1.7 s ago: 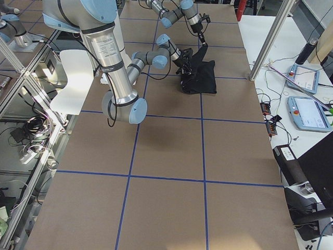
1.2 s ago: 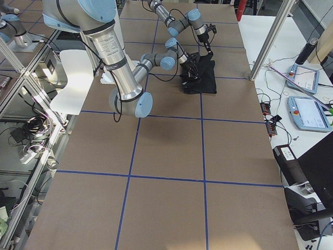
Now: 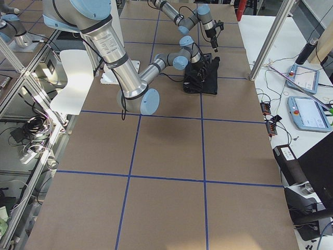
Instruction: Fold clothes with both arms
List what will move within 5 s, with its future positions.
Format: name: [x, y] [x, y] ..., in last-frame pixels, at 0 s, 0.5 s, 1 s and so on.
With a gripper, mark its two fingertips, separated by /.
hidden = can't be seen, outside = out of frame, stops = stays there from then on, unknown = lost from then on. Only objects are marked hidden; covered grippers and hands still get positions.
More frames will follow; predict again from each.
robot's left gripper: [217, 48]/[216, 53] [211, 39]/[208, 43] stops
robot's right gripper: [206, 76]/[205, 83] [200, 65]/[198, 73] [192, 67]/[191, 73] [187, 71]/[187, 75] [186, 74]/[186, 75] [191, 73]/[191, 73] [208, 76]/[208, 76] [218, 86]/[218, 86] [222, 84]/[223, 87] [214, 69]/[215, 75] [202, 70]/[203, 75]

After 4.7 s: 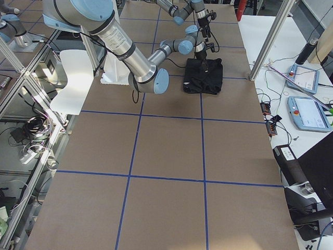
robot's left gripper: [209, 38]/[207, 42] [209, 38]/[206, 42] [208, 38]/[206, 42] [208, 38]/[206, 42] [208, 38]/[206, 42] [208, 37]/[206, 41] [207, 36]/[204, 40] [205, 23]/[201, 28] [202, 2]/[197, 9] outside outside
robot's right gripper: [208, 68]/[208, 74] [198, 71]/[199, 75] [196, 76]/[197, 78] [199, 78]/[200, 78] [213, 82]/[213, 82] [218, 84]/[219, 86] [221, 78]/[222, 85] [214, 81]/[216, 89] [201, 98]/[205, 110] [180, 139]/[184, 155] [166, 165]/[167, 184]

